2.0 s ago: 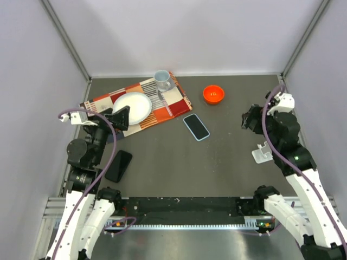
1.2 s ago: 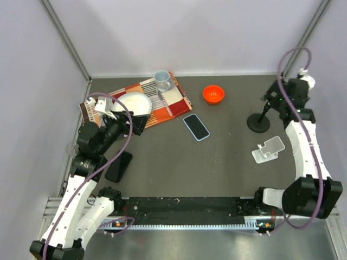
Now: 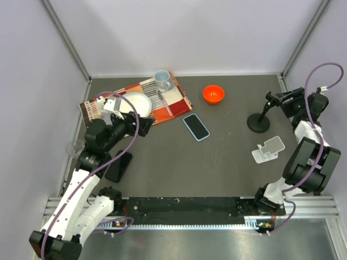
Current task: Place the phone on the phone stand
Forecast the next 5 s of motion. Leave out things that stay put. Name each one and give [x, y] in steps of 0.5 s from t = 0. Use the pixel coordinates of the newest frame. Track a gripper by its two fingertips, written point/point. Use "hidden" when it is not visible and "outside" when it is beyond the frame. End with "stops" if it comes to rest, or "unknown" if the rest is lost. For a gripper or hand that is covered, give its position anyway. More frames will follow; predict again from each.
black phone stand with round base: [261, 115] [257, 114] [251, 112] [231, 116] [205, 128] [194, 138] [184, 147] [184, 146] [184, 145] [183, 146] [180, 146]
robot's left gripper: [139, 115]/[154, 118] [141, 115]/[155, 118] [141, 115]/[155, 118] [143, 116]/[156, 120] [139, 115]/[152, 120] [149, 124]/[159, 128] [165, 139]/[173, 142] [167, 136]/[175, 139] [170, 132]/[178, 135] [176, 136]/[180, 138] [183, 140]/[187, 142]
robot's right gripper: [277, 95]/[281, 104] [276, 96]/[277, 100] [265, 92]/[267, 95] [231, 91]/[234, 92] [189, 133]/[191, 130] [179, 142]/[180, 139] [175, 136]/[176, 133] [180, 125]/[188, 122] [200, 143]/[208, 140] [186, 146]/[189, 145] [177, 132]/[181, 131]

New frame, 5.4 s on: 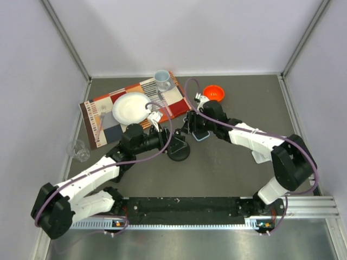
phone in light blue case: [196, 127] [196, 127] [196, 127] [196, 127] [202, 123] [207, 119] [207, 119] [204, 121] [202, 124] [199, 126] [191, 140]
robot's left gripper: [180, 140]/[186, 143] [168, 138]/[178, 144] [158, 134]/[170, 140] [158, 135]/[171, 140] [158, 134]/[171, 139] [157, 134]/[171, 139] [169, 124]/[182, 127] [184, 115]/[195, 117] [193, 113]/[198, 114] [194, 116]/[194, 116] [186, 131]/[187, 132]
robot's right gripper: [182, 130]/[190, 128] [196, 127]/[211, 123] [192, 131]/[206, 124] [191, 133]/[204, 127] [194, 133]/[205, 128] [201, 124]/[214, 121] [202, 123]/[214, 121] [201, 124]/[212, 119] [198, 129]/[209, 122] [196, 132]/[206, 126] [200, 139]/[210, 128]

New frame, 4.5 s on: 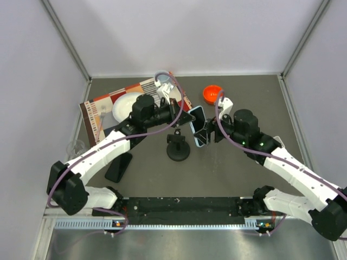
phone in light blue case: [199, 126] [191, 141] [190, 152] [187, 151] [189, 143] [189, 140] [187, 143] [183, 150] [185, 150] [190, 147] [201, 139]
robot's left gripper: [194, 117]/[194, 117] [186, 133]/[187, 133] [187, 143]/[187, 143] [180, 139]/[181, 140] [176, 143]/[182, 150] [183, 148]/[185, 151] [182, 153]/[182, 154] [178, 159]/[178, 160] [179, 159]/[179, 160] [170, 145]/[175, 151] [159, 140]/[165, 142]
robot's right gripper: [195, 133]/[206, 126] [199, 140]/[208, 128] [193, 142]/[194, 139] [188, 139]/[188, 138] [196, 130]/[196, 129] [196, 126]/[196, 126] [192, 133]/[194, 127] [188, 142]/[188, 138] [187, 143]/[186, 142] [188, 143]/[188, 142] [207, 133]/[208, 132]

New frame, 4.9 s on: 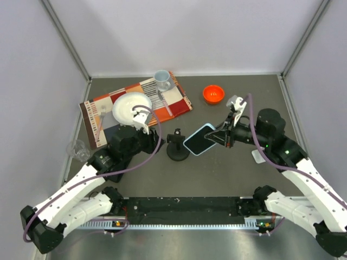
phone in light blue case: [201, 139] [204, 138] [204, 139] [200, 143] [192, 158] [186, 158] [186, 161] [184, 165] [178, 166] [173, 164] [174, 163]
black phone stand with round base: [178, 147] [178, 147] [178, 147] [179, 148] [183, 152] [185, 156] [186, 159] [187, 161] [187, 163] [186, 166] [186, 166]
robot's left gripper: [159, 138]/[165, 140] [164, 142]/[169, 143] [166, 139]/[169, 140] [168, 138]/[168, 139] [172, 143]/[173, 143] [176, 146]/[177, 147] [176, 148]/[177, 149] [178, 151]/[178, 152] stops
robot's right gripper: [206, 133]/[206, 133] [209, 131]/[210, 131] [208, 133]/[209, 132] [205, 135]/[205, 134] [195, 151]/[195, 150] [185, 154]/[185, 153] [187, 157]/[186, 156] [183, 164]/[182, 163] [179, 165]/[178, 164] [174, 162]/[173, 161] [176, 159]/[175, 158]

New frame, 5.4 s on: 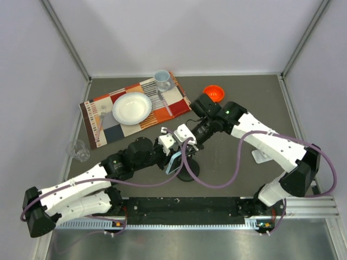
phone in light blue case: [175, 162] [175, 160] [175, 155] [175, 149] [173, 146] [174, 142] [187, 134] [186, 141] [183, 135] [196, 124] [219, 121]
black phone stand with round base: [187, 166] [184, 164] [180, 160] [176, 156] [175, 154] [176, 150] [191, 138] [192, 144] [192, 147] stops
robot's left gripper: [176, 153]/[177, 154] [173, 150]/[174, 151] [168, 146]/[168, 147] [163, 142]/[164, 143] [160, 145]/[160, 145] [155, 141]/[155, 141] [153, 145]/[155, 145] [154, 135]/[168, 138] [161, 136]/[173, 140] [169, 139]/[177, 141] [180, 139]/[186, 141]
robot's right gripper: [177, 158]/[176, 157] [175, 154]/[175, 153] [177, 147]/[177, 146] [177, 141]/[178, 140] [173, 140]/[174, 139] [175, 129]/[176, 128] [183, 128]/[183, 127] [187, 139]/[187, 138] [177, 128]/[177, 128] [197, 112]/[198, 111] [222, 118]/[223, 118]

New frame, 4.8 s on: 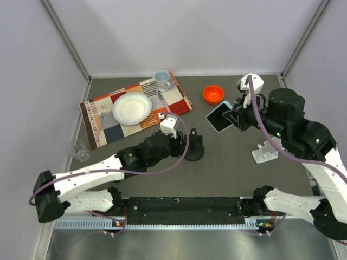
phone in light blue case: [221, 116] [215, 127] [209, 138] [203, 149] [181, 164] [177, 164] [176, 163] [176, 161] [179, 158] [180, 153] [178, 150]
black phone stand with round base: [193, 147] [192, 149] [191, 150] [190, 152] [188, 162] [188, 162] [188, 162] [188, 163] [186, 162] [182, 159] [179, 157]
robot's left gripper: [180, 140]/[187, 142] [180, 139]/[185, 141] [181, 139]/[186, 140] [182, 142]/[182, 142] [177, 151]/[177, 151] [177, 152]/[177, 152] [179, 153]/[179, 153] [178, 152]/[178, 152] [175, 151]/[175, 151] [170, 146]/[170, 146] [166, 144]/[166, 144]
robot's right gripper: [224, 111]/[225, 111] [221, 123]/[221, 122] [212, 130]/[213, 129] [203, 143]/[203, 142] [177, 160]/[177, 159] [175, 162]/[175, 161] [176, 159]/[176, 158] [180, 160]/[179, 159] [181, 155]/[181, 154] [183, 147]/[184, 146] [180, 142]/[181, 142]

